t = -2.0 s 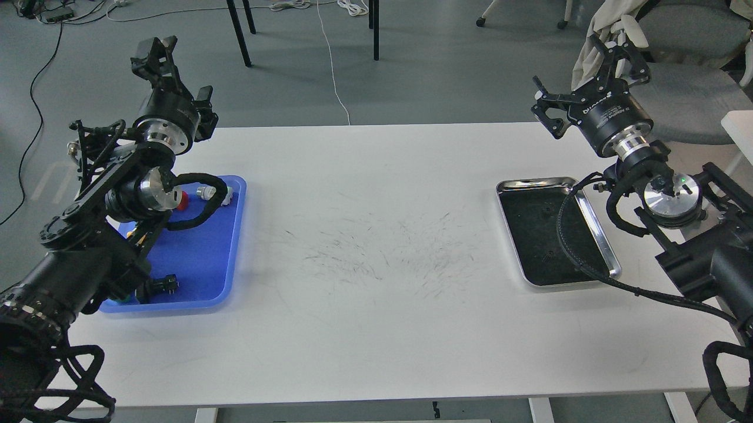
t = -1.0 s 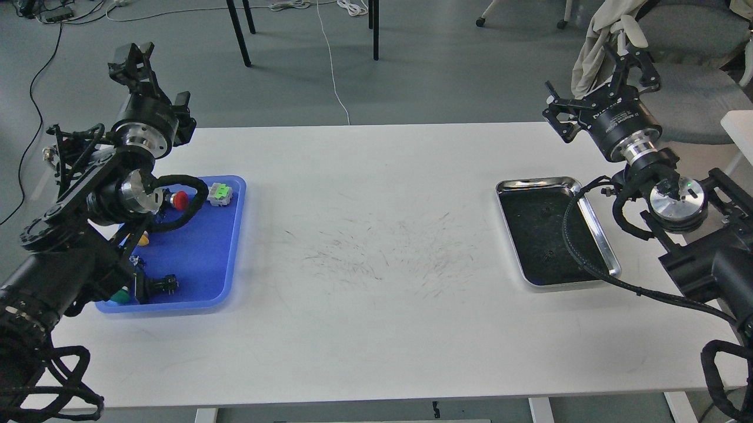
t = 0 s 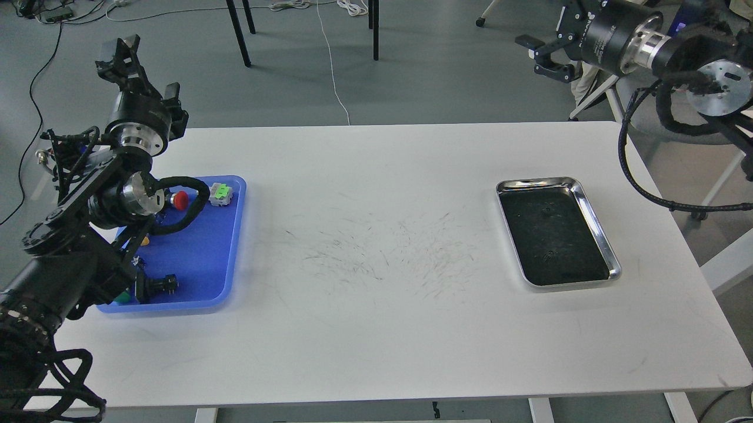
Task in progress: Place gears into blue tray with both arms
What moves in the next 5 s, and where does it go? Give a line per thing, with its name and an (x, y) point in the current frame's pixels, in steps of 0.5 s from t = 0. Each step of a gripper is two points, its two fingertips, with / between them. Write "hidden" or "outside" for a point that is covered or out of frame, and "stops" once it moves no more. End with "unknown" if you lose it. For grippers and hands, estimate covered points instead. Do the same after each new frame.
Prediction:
small black gear: (532, 215) (532, 215) (532, 215) (532, 215) (532, 215) (532, 215) (532, 215) (506, 128) (412, 141) (359, 196) (345, 238)
robot's left gripper: (136, 39)/(175, 82) (128, 35)/(168, 77) (127, 38)/(167, 80) (119, 36)/(159, 78) (117, 36)/(157, 78) (112, 35)/(153, 77) (111, 35)/(152, 77) (106, 34)/(148, 76) (100, 38)/(141, 80) stops
robot's right gripper: outside/(522, 36) (506, 64)/(546, 93) (530, 181)/(576, 181) (528, 204)/(570, 205) (534, 210)/(567, 209) (543, 214)/(569, 213) (549, 216)/(555, 216) (526, 148)/(528, 148) (387, 143)/(389, 143) (368, 191)/(371, 191) (346, 244)/(350, 244)

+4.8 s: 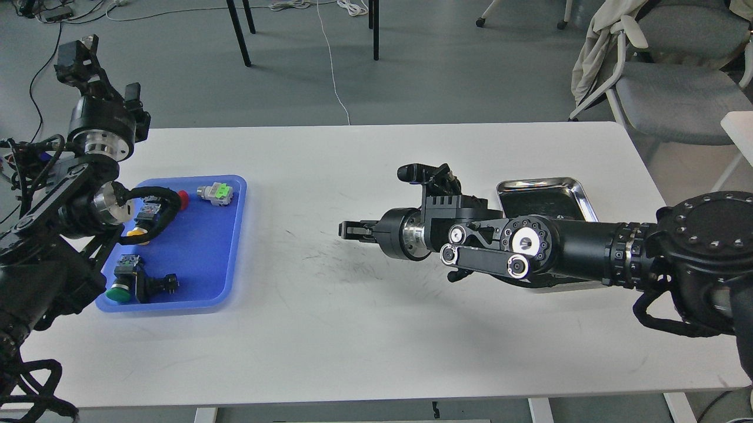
small black gear: (342, 231) (349, 250) (357, 261) (359, 262) (359, 262) (359, 262) (359, 262) (359, 262) (360, 263) (338, 254) (279, 237)
robot's left gripper: (94, 40)/(135, 82) (97, 40)/(138, 82) (94, 40)/(135, 83) (96, 45)/(136, 88) (135, 32)/(170, 77) (323, 133)/(303, 147) (385, 279)/(357, 248) (379, 278)/(354, 250) (372, 265)/(365, 257) (345, 220)/(342, 217) (231, 179)/(227, 177)
robot's right gripper: (346, 234)/(349, 235) (350, 257)/(360, 258) (338, 241)/(376, 246) (344, 110)/(376, 137) (483, 9)/(460, 62) (615, 86)/(569, 120) (616, 103)/(571, 136) (605, 111)/(562, 145) (605, 111)/(562, 145) (604, 110)/(561, 143) (603, 105)/(560, 139)

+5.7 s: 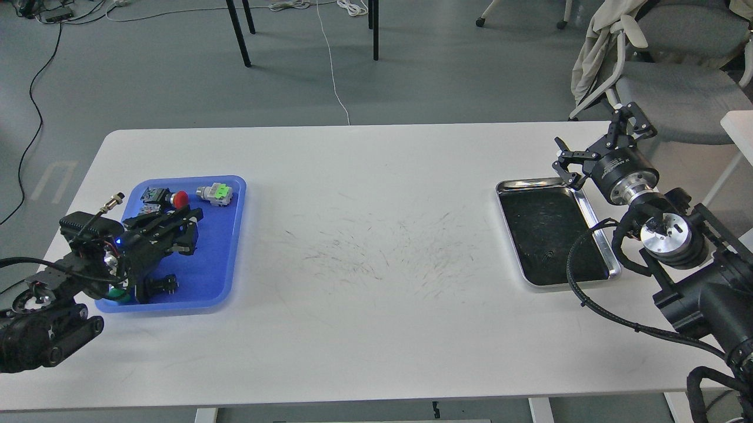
small black gear: (535, 257) (535, 257) (535, 257) (535, 257) (535, 257) (535, 257) (535, 257) (535, 257) (520, 195) (439, 86) (336, 160)
robot's left gripper: (203, 212)/(194, 210) (215, 208)/(177, 200) (153, 41)/(127, 65) (185, 16)/(207, 64) (188, 34)/(214, 80) (185, 40)/(211, 85) (189, 42)/(215, 87) (187, 40)/(213, 86) (183, 37)/(209, 83) (175, 35)/(202, 81) (171, 31)/(199, 77)
robot's right gripper: (606, 103)/(563, 137) (608, 101)/(564, 135) (603, 85)/(558, 121) (578, 27)/(555, 82) (579, 187)/(626, 194) (557, 235)/(601, 231) (539, 256)/(575, 252) (543, 255)/(547, 254) (534, 199)/(535, 199) (419, 77)/(420, 77) (334, 178)/(335, 179)

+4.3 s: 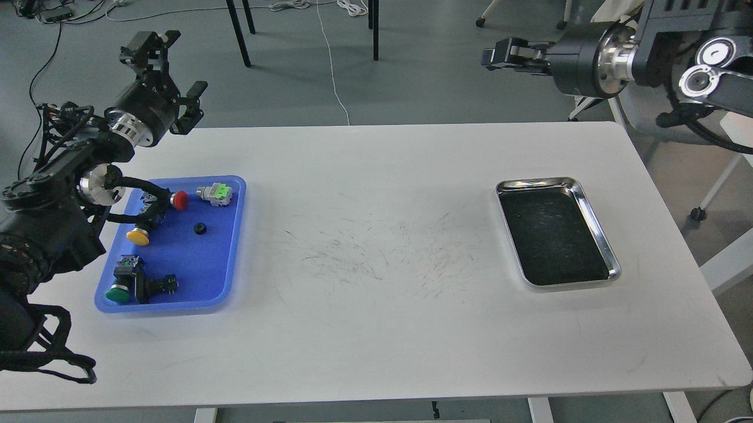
small black gear: (486, 59) (334, 147) (340, 190) (345, 234) (354, 254) stops
robot's left gripper: (177, 35)/(204, 81) (173, 33)/(200, 79) (167, 31)/(195, 77) (168, 28)/(197, 75) (171, 28)/(200, 74) (178, 31)/(205, 76) (186, 30)/(205, 77) (237, 32)/(225, 69) (350, 206)/(315, 184) (369, 269)/(341, 234) (378, 265)/(354, 239)
robot's right gripper: (482, 61)/(483, 61) (335, 154)/(336, 154) (348, 202)/(348, 203) (348, 233)/(351, 234) (343, 249)/(368, 257) (339, 208)/(373, 226) (371, 71)/(382, 116) (586, 52)/(536, 91) (652, 82)/(596, 112) (660, 96)/(604, 123) (665, 99)/(608, 126)

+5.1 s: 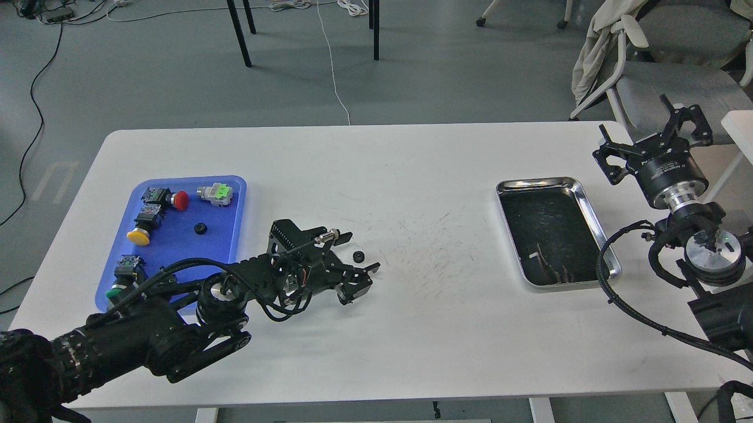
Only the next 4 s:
small black gear: (359, 256) (359, 257) (297, 166) (189, 202) (193, 243) (191, 253) stops
robot's left gripper: (378, 262)/(360, 242) (362, 260)/(360, 258) (327, 173)/(325, 171) (178, 198)/(175, 196) (199, 244)/(196, 243) (206, 254)/(179, 244) (192, 155)/(147, 150) (171, 45)/(176, 91) (181, 61)/(216, 103)
robot's right gripper: (664, 99)/(607, 126) (662, 103)/(606, 130) (660, 101)/(604, 128) (657, 100)/(601, 128) (656, 100)/(600, 127) (656, 104)/(601, 131) (649, 94)/(594, 123) (625, 90)/(571, 121) (622, 73)/(568, 106)

